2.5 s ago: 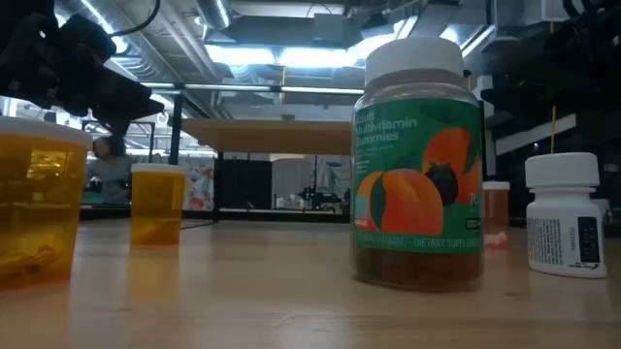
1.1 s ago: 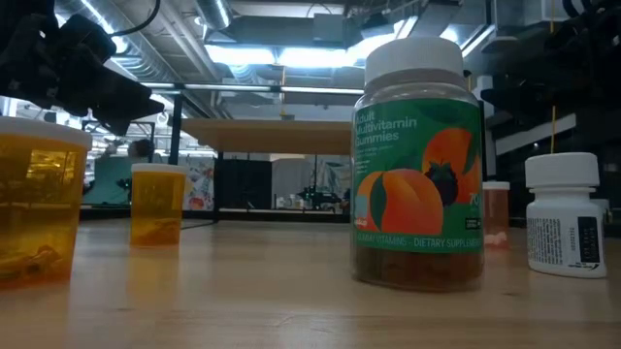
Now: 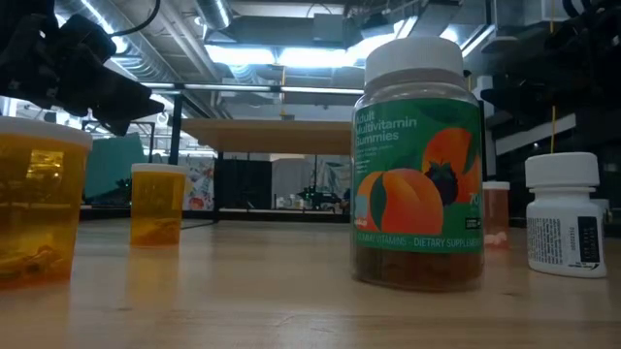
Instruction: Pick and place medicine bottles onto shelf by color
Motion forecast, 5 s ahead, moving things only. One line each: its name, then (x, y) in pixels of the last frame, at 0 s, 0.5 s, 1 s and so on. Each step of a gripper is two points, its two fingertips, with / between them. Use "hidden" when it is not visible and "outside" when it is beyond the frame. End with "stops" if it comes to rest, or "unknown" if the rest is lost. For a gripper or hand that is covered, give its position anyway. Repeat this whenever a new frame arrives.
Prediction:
robot's left gripper: (160, 106)/(148, 93) (160, 106)/(148, 93) (160, 102)/(149, 89) (160, 111)/(150, 95) (153, 96)/(135, 84) (147, 77)/(126, 63) (147, 76)/(126, 63) (144, 97)/(124, 81) (140, 7)/outside outside outside
robot's right gripper: (500, 74)/(478, 98) (501, 74)/(478, 99) (501, 74)/(478, 99) (501, 74)/(478, 99) (501, 74)/(478, 98) (501, 74)/(478, 98) (501, 74)/(478, 99) (501, 45)/(478, 73) outside outside outside

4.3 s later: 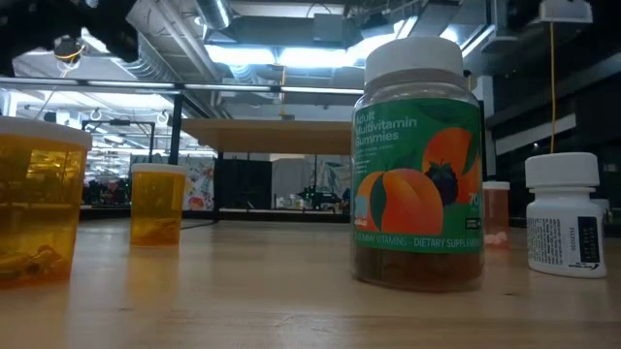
green multivitamin gummies bottle: (417, 165) (417, 165) (417, 165) (417, 165) (417, 165) (419, 163) (402, 165) (387, 126) (375, 87) (371, 95) (367, 103)
robot's right gripper: outside outside outside/(398, 31) outside/(374, 31) (433, 40)/(365, 77) (445, 56)/(373, 90) (421, 99)/(365, 121) (394, 93)/(358, 115) outside/(354, 12) (371, 1)/(372, 3) (360, 83)/(368, 90)

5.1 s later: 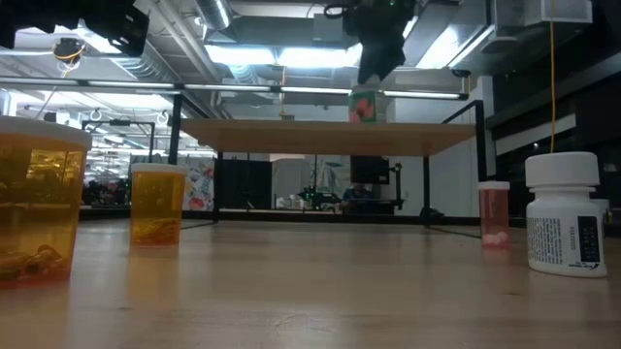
robot's left gripper: outside outside outside outside (89, 17)/outside (69, 35)/(25, 0) (77, 37)/(36, 4) (79, 32)/outside stops
robot's right gripper: (359, 86)/(366, 93) (345, 53)/(355, 65) outside outside outside outside outside outside outside outside outside

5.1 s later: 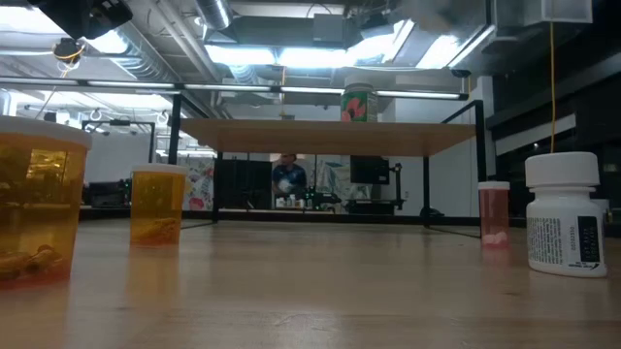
large white medicine bottle: (435, 4) (376, 26) (390, 62) (404, 98) (407, 106) stops
robot's left gripper: (79, 33)/outside (79, 32)/outside (79, 32)/outside (80, 32)/outside (29, 61)/outside outside outside outside outside outside outside
robot's right gripper: outside (383, 21)/(380, 26) (398, 85)/(398, 94) (389, 73)/(392, 89) outside outside stops

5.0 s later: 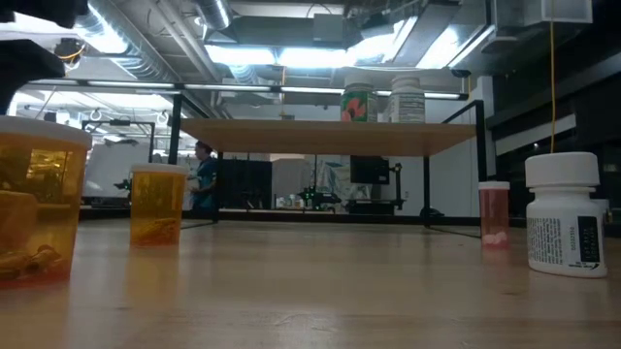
amber pill bottle: (8, 215) (14, 215) (17, 211) (24, 188) (30, 164) (64, 131) (139, 82) (195, 57) (223, 70) (251, 83) (269, 102)
robot's left gripper: outside outside outside outside outside (37, 148)/outside (115, 85)/(84, 83) (207, 84)/(184, 89) (243, 69)/(220, 79) (262, 79)/(237, 85) (275, 92)/(250, 96)

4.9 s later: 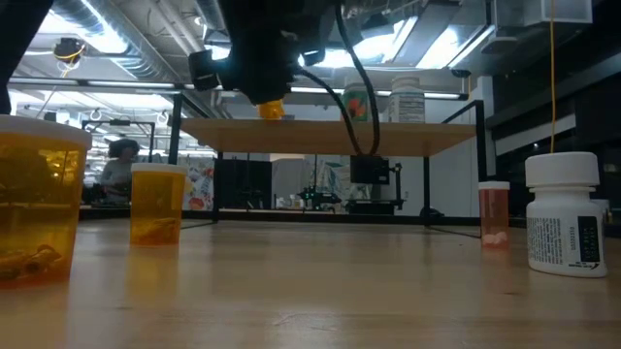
amber pill bottle: (269, 101) (270, 105) (270, 106) (270, 106) (276, 106) (287, 106) (299, 106) stops
robot's left gripper: (274, 90)/(249, 95) (274, 98)/(249, 103) (276, 98)/(249, 104) (276, 98)/(249, 104) (284, 99)/(258, 108) (307, 97)/(286, 113) (315, 96)/(290, 107) (316, 101)/(290, 111) (315, 98)/(289, 106) stops

